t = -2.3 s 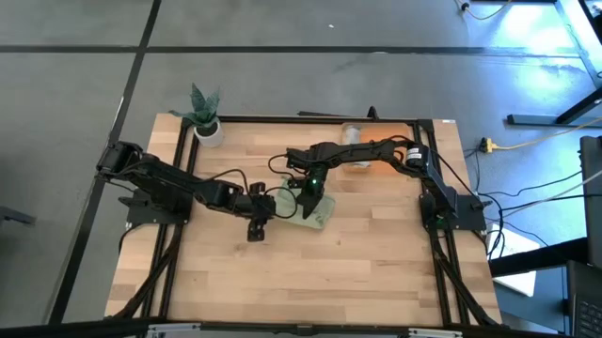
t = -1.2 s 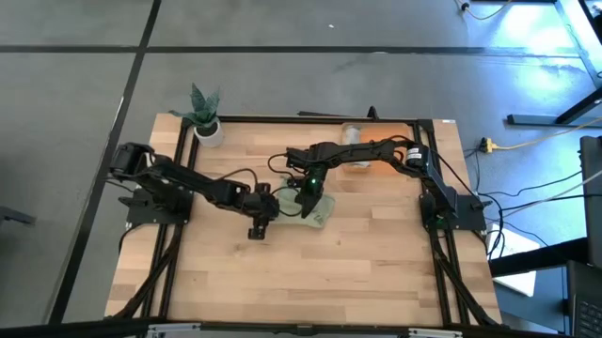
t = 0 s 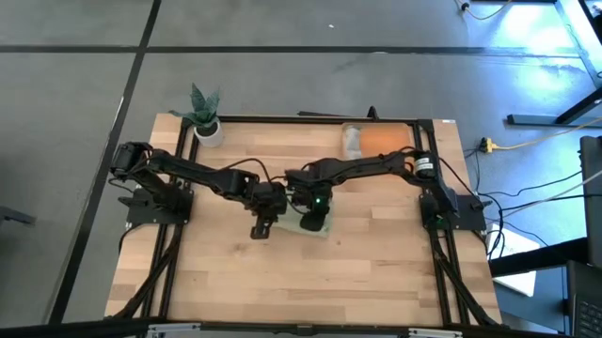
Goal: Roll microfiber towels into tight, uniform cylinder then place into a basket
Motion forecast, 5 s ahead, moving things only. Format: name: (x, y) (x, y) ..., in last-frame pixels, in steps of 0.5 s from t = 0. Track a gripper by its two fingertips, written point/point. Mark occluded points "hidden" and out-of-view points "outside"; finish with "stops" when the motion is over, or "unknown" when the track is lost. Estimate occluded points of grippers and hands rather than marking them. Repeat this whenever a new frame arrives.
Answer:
light green microfiber towel: (303, 212) (304, 213) (306, 218) (311, 211) (317, 208) (318, 207) (318, 207) (317, 207) stops
robot's left gripper: (275, 221)/(275, 221) (278, 215)/(278, 215) (278, 224)/(278, 224) (282, 215)/(282, 215) (279, 212)/(279, 212) (281, 217)/(281, 219) (282, 214)/(282, 219) (275, 216)/(274, 222) (281, 215)/(281, 221) (287, 215)/(287, 220) (287, 218)/(287, 223)
robot's right gripper: (316, 231)/(316, 230) (318, 224)/(318, 223) (320, 235)/(320, 235) (325, 223)/(325, 222) (332, 223)/(332, 222) (332, 223)/(332, 222) (331, 224)/(331, 223) (329, 213)/(329, 212) (324, 210)/(325, 210) stops

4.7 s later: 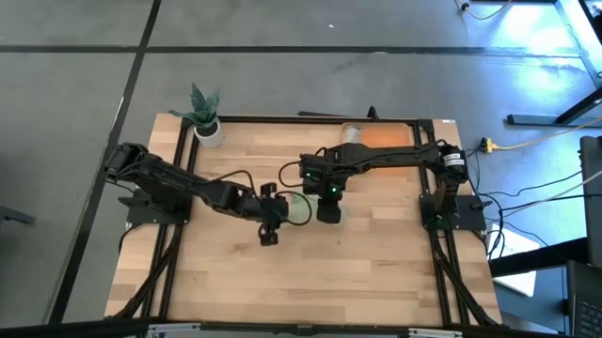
light green microfiber towel: (313, 207) (312, 210) (312, 212) (313, 223) (314, 234) (315, 244) (317, 243) stops
robot's left gripper: (287, 215)/(287, 220) (286, 220)/(286, 226) (286, 228)/(286, 229) (282, 236)/(282, 236) (279, 239)/(279, 239) (286, 235)/(286, 235) (295, 229)/(295, 229) (296, 225)/(296, 225) stops
robot's right gripper: (322, 214)/(322, 214) (322, 214)/(322, 213) (322, 215)/(322, 215) (326, 225)/(326, 225) (328, 254)/(328, 253) (331, 257)/(331, 257) (329, 255)/(329, 254) (329, 256)/(330, 254) (325, 254)/(328, 250) (318, 243)/(320, 238) (319, 250)/(320, 244)

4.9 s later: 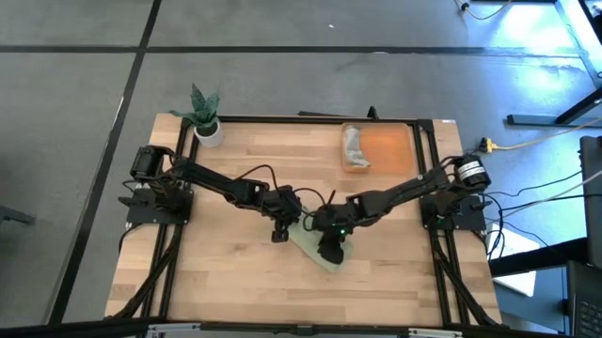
robot's left gripper: (298, 221)/(298, 221) (298, 220)/(298, 220) (294, 213)/(294, 213) (297, 218)/(296, 221) (298, 229)/(296, 232) (305, 231)/(303, 235) (306, 225)/(305, 228) (305, 231)/(303, 235) (306, 232)/(304, 235) (307, 224)/(306, 228) (313, 216)/(311, 220)
robot's right gripper: (319, 253)/(319, 247) (325, 247)/(327, 241) (328, 247)/(329, 241) (327, 247)/(329, 241) (327, 245)/(329, 240) (325, 241)/(328, 236) (325, 241)/(328, 236) (325, 241)/(328, 236) (324, 234)/(327, 230) (330, 237)/(332, 231) (337, 250)/(337, 242)

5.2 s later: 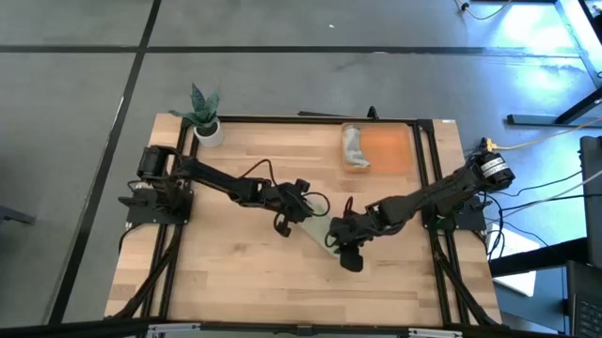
robot's left gripper: (313, 212)/(312, 216) (300, 207)/(299, 211) (281, 222)/(280, 226) (271, 221)/(271, 225) (258, 213)/(257, 217) (258, 211)/(258, 215) (259, 210)/(259, 214) (258, 213)/(256, 217) (261, 227)/(258, 230) (268, 232)/(265, 235) (281, 225)/(278, 228)
robot's right gripper: (335, 253)/(336, 246) (333, 253)/(333, 246) (336, 241)/(336, 234) (337, 235)/(337, 227) (336, 234)/(337, 227) (330, 230)/(330, 222) (333, 239)/(332, 231) (304, 257)/(306, 251) (307, 260)/(310, 253) (315, 244)/(319, 237) (325, 235)/(330, 230)

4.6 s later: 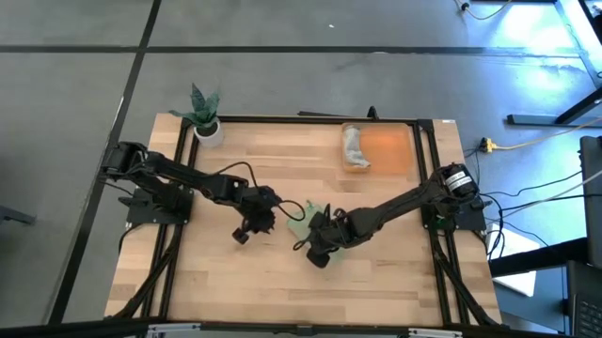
light green microfiber towel: (316, 232) (318, 230) (321, 229) (326, 228) stops
robot's left gripper: (272, 231)/(270, 234) (282, 226)/(279, 229) (295, 227)/(293, 230) (307, 222)/(305, 225) (311, 215)/(309, 218) (312, 212)/(310, 215) (308, 205)/(306, 208) (282, 208)/(280, 212) (270, 208)/(269, 212) stops
robot's right gripper: (316, 242)/(320, 236) (326, 235)/(332, 230) (333, 232)/(339, 227) (333, 233)/(339, 228) (318, 242)/(323, 237) (325, 241)/(330, 236) (327, 237)/(332, 232) stops

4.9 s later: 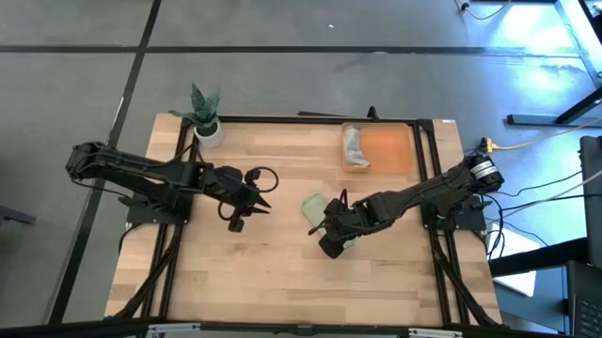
robot's right gripper: (330, 236)/(335, 230) (322, 239)/(327, 233) (316, 237)/(332, 222) (320, 230)/(333, 217) (322, 232)/(334, 220) (320, 230)/(334, 219) (322, 231)/(338, 216) (320, 234)/(335, 219) (318, 229)/(332, 212) (319, 229)/(332, 212) (323, 226)/(332, 214)

